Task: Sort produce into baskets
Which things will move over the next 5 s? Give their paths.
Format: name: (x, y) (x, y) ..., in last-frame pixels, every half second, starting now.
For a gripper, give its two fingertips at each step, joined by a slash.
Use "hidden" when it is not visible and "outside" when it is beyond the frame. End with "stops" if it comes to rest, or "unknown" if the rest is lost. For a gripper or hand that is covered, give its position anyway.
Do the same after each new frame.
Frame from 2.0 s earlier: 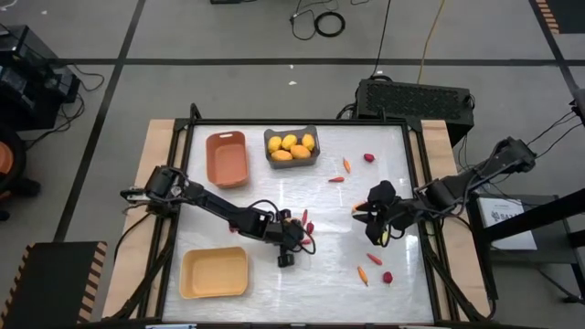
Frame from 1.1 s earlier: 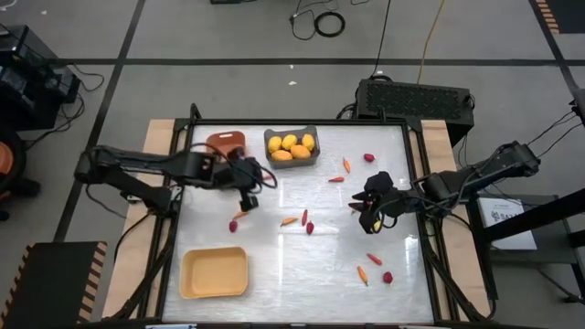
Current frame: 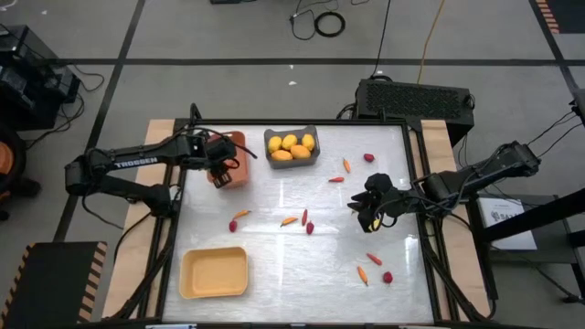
orange toy carrot: (241, 214) (241, 214) hidden (241, 214) (241, 214) hidden hidden hidden hidden hidden (234, 156)
robot's left gripper: (219, 154)/(224, 164) (237, 173)/(242, 183) (251, 192)/(253, 204) (263, 206)/(264, 218) (279, 215)/(279, 227) (249, 209)/(251, 221) (244, 212)/(246, 223) (248, 218)/(248, 219) (254, 191)/(254, 193) (229, 149)/(230, 151) (233, 158)/(234, 160)
robot's right gripper: (348, 205)/(351, 199) (348, 204)/(351, 198) (344, 204)/(348, 199) (337, 211)/(340, 205) (337, 214)/(340, 209) (336, 211)/(340, 205) (336, 209)/(339, 202) (335, 209)/(339, 202) (334, 209)/(337, 203) (338, 222)/(341, 218) (363, 254)/(368, 252)

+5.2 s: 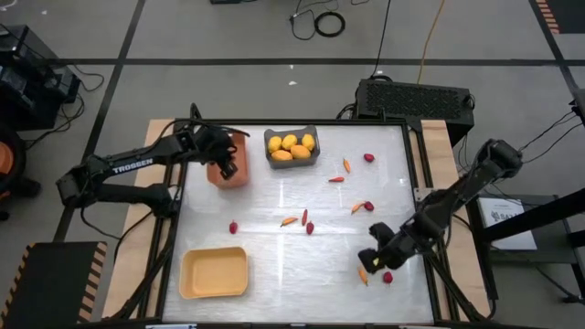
orange toy carrot: (362, 275) hidden hidden hidden hidden hidden hidden hidden (237, 166) stops
robot's left gripper: (232, 155)/(235, 158) (235, 148)/(242, 157) (246, 139)/(250, 150) (244, 144)/(248, 156) (232, 137)/(236, 150) (220, 130)/(227, 142) (208, 134)/(217, 144) (205, 139)/(214, 149) stops
robot's right gripper: (369, 268)/(375, 266) (365, 276)/(371, 273) (359, 278)/(366, 275) (361, 276)/(362, 276) (321, 246)/(321, 245) (268, 172)/(269, 172) (235, 155)/(236, 155) (231, 159)/(234, 156) (242, 157)/(245, 153) (299, 150)/(301, 145) (338, 150)/(341, 147)

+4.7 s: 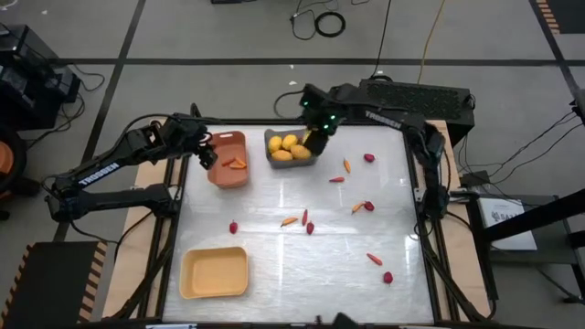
orange toy carrot: (346, 165) (346, 165) (346, 165) (346, 165) (346, 165) hidden hidden hidden hidden hidden (233, 174)
robot's left gripper: (206, 138)/(215, 146) (206, 137)/(216, 145) (207, 137)/(217, 144) (206, 137)/(217, 143) (206, 136)/(216, 143) (206, 139)/(216, 146) (203, 149)/(212, 157) (199, 154)/(208, 164) (194, 157)/(202, 167) (191, 155)/(199, 165) (209, 154)/(216, 164)
robot's right gripper: (317, 143)/(320, 138) (338, 154)/(343, 151) (342, 158)/(347, 155) (343, 163)/(348, 161) (344, 163)/(346, 162) (328, 142)/(329, 142) (277, 139)/(277, 138) (234, 151)/(234, 151) (224, 156)/(227, 153) (243, 168)/(248, 164) (316, 196)/(319, 188)

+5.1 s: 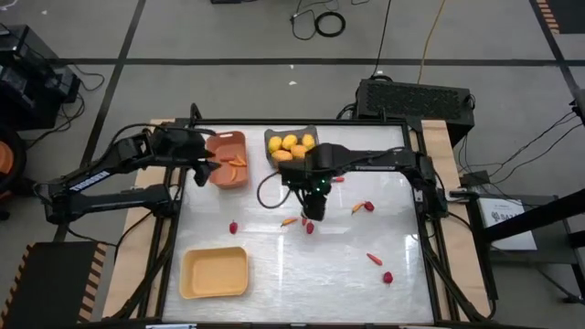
robot's left gripper: (216, 156)/(221, 166) (242, 177)/(244, 188) (249, 185)/(251, 196) (242, 188)/(245, 199) (234, 188)/(238, 199) (234, 185)/(238, 197) (234, 185)/(238, 196) (234, 185)/(238, 197) (234, 186)/(238, 197) (234, 186)/(238, 198) (225, 186)/(230, 197)
robot's right gripper: (317, 200)/(319, 192) (296, 216)/(296, 208) (287, 223)/(286, 215) (285, 230)/(283, 222) (284, 225)/(284, 223) (291, 211)/(291, 210) (297, 210)/(307, 205) (300, 219)/(312, 213) (301, 225)/(312, 218) (306, 221)/(308, 219) (298, 198)/(299, 198)

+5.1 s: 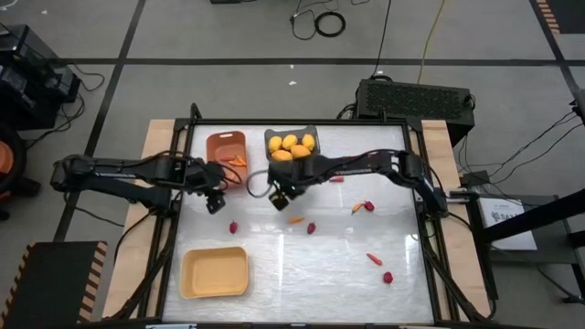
robot's left gripper: (219, 183)/(225, 194) (206, 168)/(213, 178) (200, 166)/(207, 176) (201, 167)/(207, 177) (203, 168)/(209, 178) (215, 174)/(221, 184) (246, 168)/(250, 179) (266, 177)/(271, 184) (268, 182)/(274, 187) (268, 184)/(273, 191) (235, 177)/(240, 186)
robot's right gripper: (290, 193)/(291, 192) (242, 160)/(243, 160) (231, 164)/(231, 163) (228, 160)/(232, 156) (282, 175)/(286, 170) (321, 176)/(323, 170) (356, 200)/(357, 193) (360, 209)/(357, 202) (360, 212)/(357, 206) (356, 210)/(355, 208) (289, 186)/(289, 185)

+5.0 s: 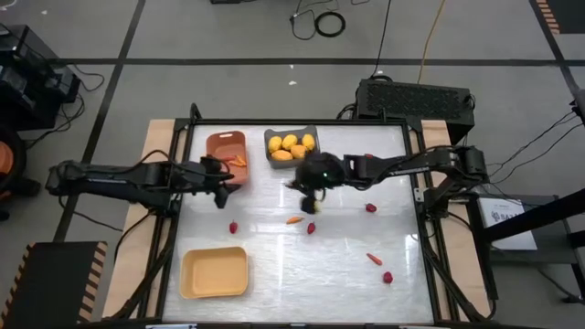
robot's left gripper: (235, 177)/(240, 186) (213, 184)/(221, 192) (208, 182)/(216, 189) (212, 182)/(221, 189) (240, 193)/(243, 202) (272, 215)/(274, 226) (300, 213)/(302, 226) (303, 205)/(305, 217) (303, 205)/(304, 218) (295, 200)/(298, 212) (255, 176)/(260, 188)
robot's right gripper: (289, 186)/(289, 185) (237, 154)/(238, 153) (232, 163)/(234, 160) (243, 165)/(247, 159) (294, 181)/(296, 174) (315, 205)/(315, 197) (359, 227)/(363, 220) (369, 250)/(374, 244) (370, 261)/(375, 255) (371, 256)/(372, 255) (328, 227)/(328, 226)

